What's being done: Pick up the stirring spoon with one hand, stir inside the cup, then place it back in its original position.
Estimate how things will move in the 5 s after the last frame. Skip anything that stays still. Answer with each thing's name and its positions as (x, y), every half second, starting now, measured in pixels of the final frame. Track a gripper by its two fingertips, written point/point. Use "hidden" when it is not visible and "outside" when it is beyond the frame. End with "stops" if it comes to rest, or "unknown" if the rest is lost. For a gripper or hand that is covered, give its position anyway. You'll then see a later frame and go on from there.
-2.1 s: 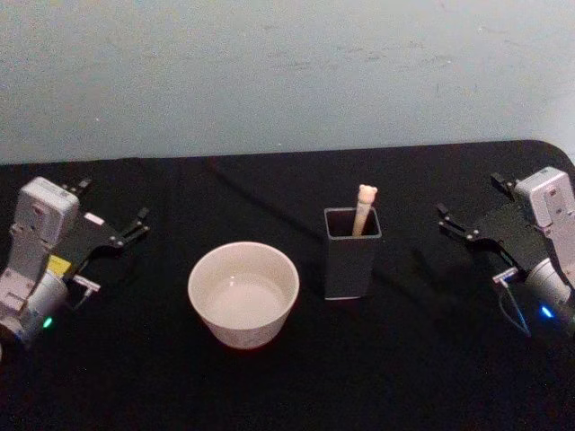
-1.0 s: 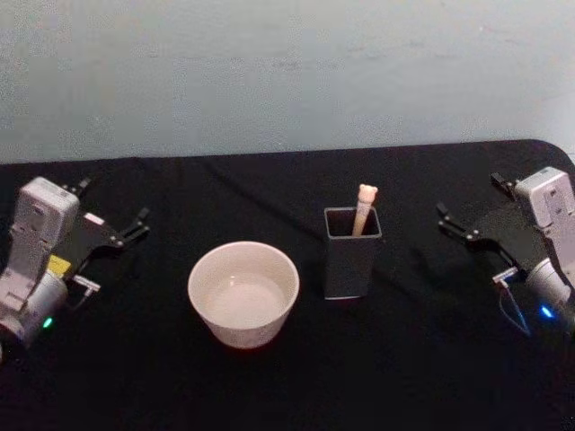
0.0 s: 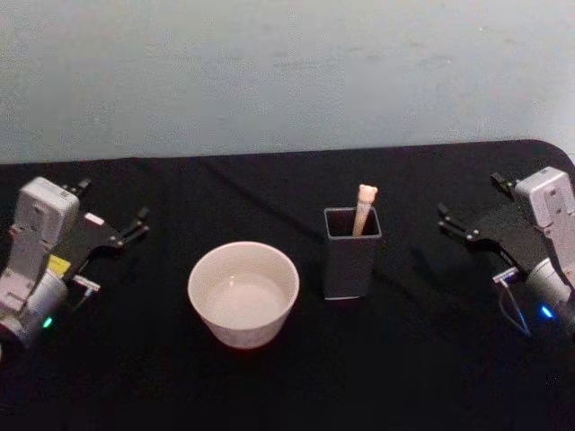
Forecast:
metal spoon with cream handle: (357, 234) (357, 234) (357, 234) (357, 234) (357, 234) (357, 234) (356, 235) (355, 235) (356, 230) (358, 216) (361, 191)
robot's right gripper: (444, 208)/(496, 180) (440, 202)/(492, 173) (414, 202)/(458, 173) (378, 222)/(412, 192) (356, 212)/(390, 184) (348, 212)/(383, 184) (350, 209)/(381, 184) (359, 202)/(373, 190) (364, 200)/(371, 194) (364, 193)/(371, 186) (377, 144)/(386, 135)

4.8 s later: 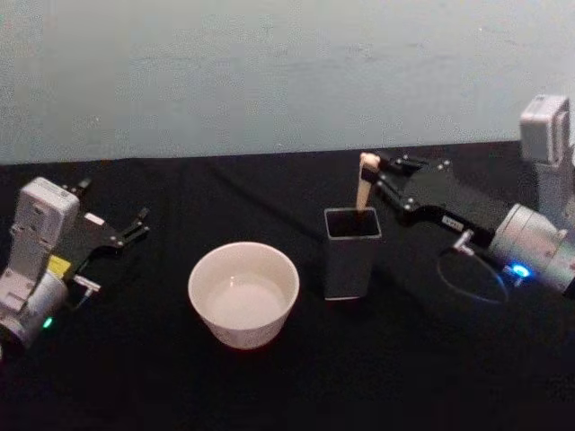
metal spoon with cream handle: (359, 208) (363, 165) (330, 159) (276, 191) (252, 233) (246, 254) (250, 254) (255, 258) (258, 267) (248, 279) (244, 256)
robot's right gripper: (370, 166)/(378, 158) (386, 116)/(395, 107) (353, 113)/(362, 105) (286, 152)/(294, 142) (257, 201)/(264, 190) (248, 228)/(255, 218) (250, 228)/(257, 217) (261, 217)/(268, 207) (274, 225)/(281, 215) (252, 250)/(259, 238) (239, 226)/(246, 215)

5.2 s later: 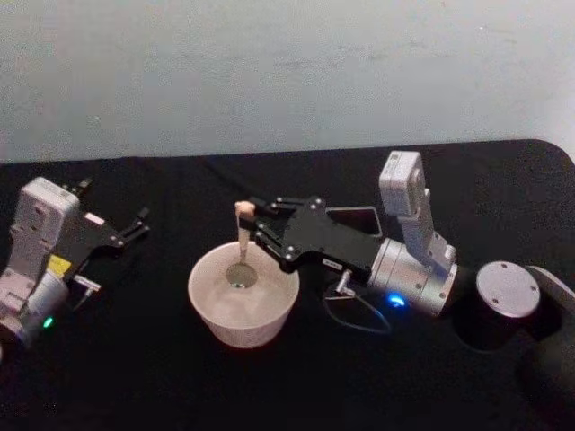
metal spoon with cream handle: (243, 246) (264, 247) (252, 272) (256, 262) (261, 252) (261, 245) (245, 249) (235, 249) (251, 239) (263, 250) (248, 275)
robot's right gripper: (245, 217)/(251, 207) (268, 219)/(275, 209) (256, 243)/(262, 232) (238, 222)/(245, 211) (254, 206)/(262, 196) (268, 223)/(275, 213) (236, 253)/(243, 241) (239, 217)/(246, 206) (254, 206)/(261, 196) (272, 218)/(279, 208) (247, 255)/(253, 244)

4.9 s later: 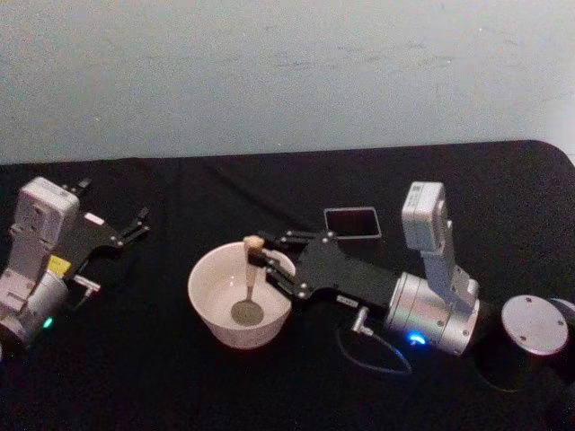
metal spoon with cream handle: (250, 281) (239, 252) (248, 239) (260, 217) (292, 174) (339, 150) (358, 164) (359, 185) (352, 225) (351, 236) (352, 240)
robot's right gripper: (254, 252)/(261, 240) (243, 223)/(250, 213) (261, 203)/(269, 193) (265, 188)/(273, 178) (301, 131)/(310, 121) (354, 116)/(363, 105) (373, 130)/(383, 120) (373, 148)/(382, 139) (360, 192)/(369, 184) (356, 206)/(365, 199) (357, 207)/(365, 200)

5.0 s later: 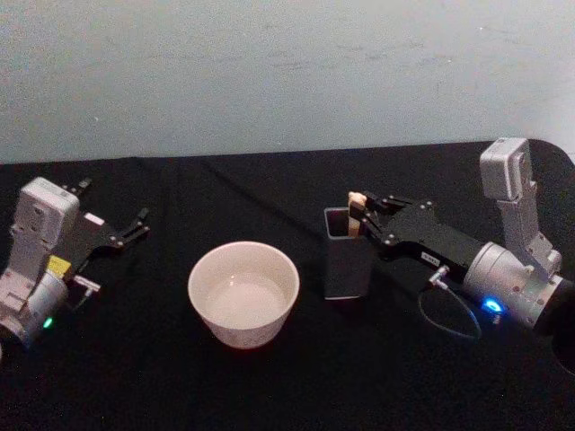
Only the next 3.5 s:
robot's right gripper: (357, 207)/(365, 200) (347, 212)/(371, 192) (340, 219)/(379, 186) (371, 128)/(420, 94) (418, 156)/(471, 135) (402, 202)/(451, 181) stops

